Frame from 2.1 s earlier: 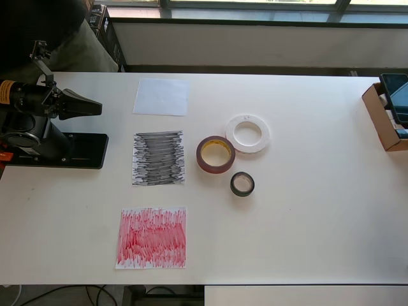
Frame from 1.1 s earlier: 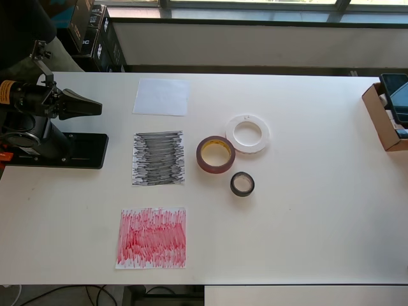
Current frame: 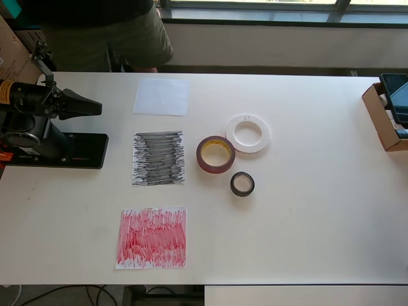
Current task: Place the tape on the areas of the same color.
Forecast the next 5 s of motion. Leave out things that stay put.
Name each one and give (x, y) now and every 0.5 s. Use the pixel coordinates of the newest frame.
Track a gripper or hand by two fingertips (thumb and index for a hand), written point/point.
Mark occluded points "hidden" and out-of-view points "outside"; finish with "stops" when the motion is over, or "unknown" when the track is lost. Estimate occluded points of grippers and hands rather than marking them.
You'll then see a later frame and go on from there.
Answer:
robot's right gripper: (101, 107)/(101, 107) (101, 107)/(101, 107) (101, 107)/(101, 107) (101, 107)/(101, 107) (101, 107)/(101, 107) (93, 80)/(93, 80) (129, 49)/(129, 49) (191, 120)/(191, 120) (188, 145)/(190, 146) (195, 133)/(200, 138) (205, 103)/(214, 109)

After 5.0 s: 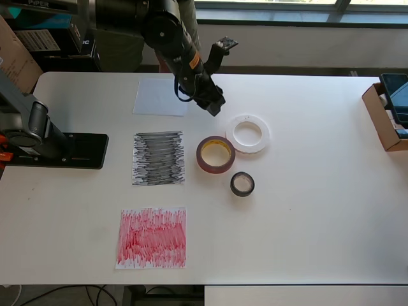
small black tape roll: (242, 184) (242, 184) (242, 184) (242, 184) (242, 184) (242, 184) (242, 184) (243, 183) (243, 176) (245, 162) (216, 125)
robot's right gripper: (205, 103)/(214, 109) (211, 121)/(219, 127) (223, 150)/(230, 159) (242, 165)/(248, 175) (236, 166)/(241, 176) (236, 163)/(243, 174) (235, 169)/(242, 181) (239, 168)/(245, 179) (239, 171)/(240, 174) (241, 163)/(243, 166) (212, 119)/(214, 121)

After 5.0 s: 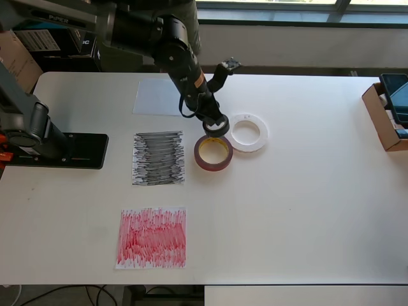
small black tape roll: (216, 125) (168, 136) (142, 150) (156, 150) stops
red tape roll: (213, 152) (213, 152) (213, 152) (213, 152) (213, 152) (221, 158) (259, 188) stops
hand on the left: outside outside outside outside (218, 6)/(215, 12) (234, 21)/(230, 24) (231, 16)/(228, 19) (192, 16)/(189, 20) (195, 15)/(192, 18) (200, 15)/(195, 17) (205, 19)/(201, 21)
hand on the right: outside outside outside outside (228, 69)/(231, 75) (223, 123)/(227, 136) (258, 143)/(268, 155) (281, 39)/(286, 40) (276, 46)/(280, 49) (272, 52)/(276, 56) (271, 53)/(276, 56)
robot's right gripper: (212, 119)/(214, 121) (166, 127)/(168, 129) (137, 142)/(139, 144) (153, 140)/(154, 142) (151, 138)/(155, 145) (162, 129)/(167, 137) (198, 120)/(201, 129) (235, 136)/(238, 146) (252, 168)/(257, 178) (247, 177)/(252, 186) (245, 176)/(251, 184)

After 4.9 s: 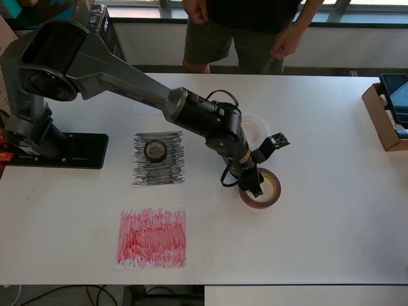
red tape roll: (260, 188) (258, 185) (253, 190) (248, 193) (247, 192) (244, 192) (244, 187) (199, 185) (155, 215) (150, 221) (156, 237)
robot's right gripper: (245, 176)/(251, 185) (244, 166)/(250, 174) (240, 160)/(246, 168) (240, 164)/(246, 173) (236, 172)/(240, 180) (236, 176)/(238, 180) (237, 170)/(238, 173) (191, 166)/(194, 169) (150, 193)/(152, 197) (146, 200)/(147, 204) (152, 215)/(153, 219)

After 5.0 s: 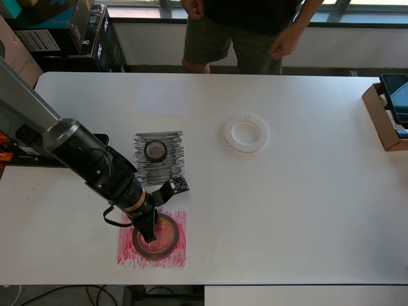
robot's right gripper: (152, 215)/(153, 219) (150, 214)/(155, 226) (151, 206)/(159, 223) (181, 151)/(193, 166) (237, 134)/(243, 150) (260, 134)/(266, 151) (239, 108)/(247, 121) (224, 108)/(232, 120) (225, 107)/(233, 119) (242, 108)/(251, 120) (239, 119)/(247, 131)

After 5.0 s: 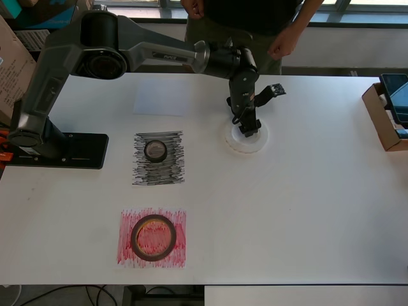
white tape roll: (246, 133) (246, 138) (240, 145) (230, 127) (213, 91) (186, 82) (168, 78) (160, 94) (162, 98) stops
hand on the left: (202, 15)/(198, 18) (202, 15)/(198, 18) (202, 16)/(198, 18) (202, 16)/(198, 18) outside (210, 11)/(206, 15) outside outside outside outside outside
hand on the right: (268, 53)/(273, 56) (268, 53)/(273, 57) (268, 55)/(273, 58) (270, 58)/(275, 61) (272, 56)/(277, 59) (270, 46)/(274, 50) (270, 31)/(274, 34) (292, 2)/(296, 4) (310, 4)/(313, 7) (324, 18)/(327, 24) (336, 29)/(339, 36)
robot's right gripper: (239, 119)/(247, 131) (235, 128)/(238, 135) (226, 139)/(228, 143) (220, 114)/(223, 118) (207, 69)/(211, 72) (175, 73)/(179, 76) (154, 66)/(158, 68) (149, 83)/(152, 85) (149, 84)/(153, 87) (146, 82)/(156, 89) (158, 62)/(168, 69)

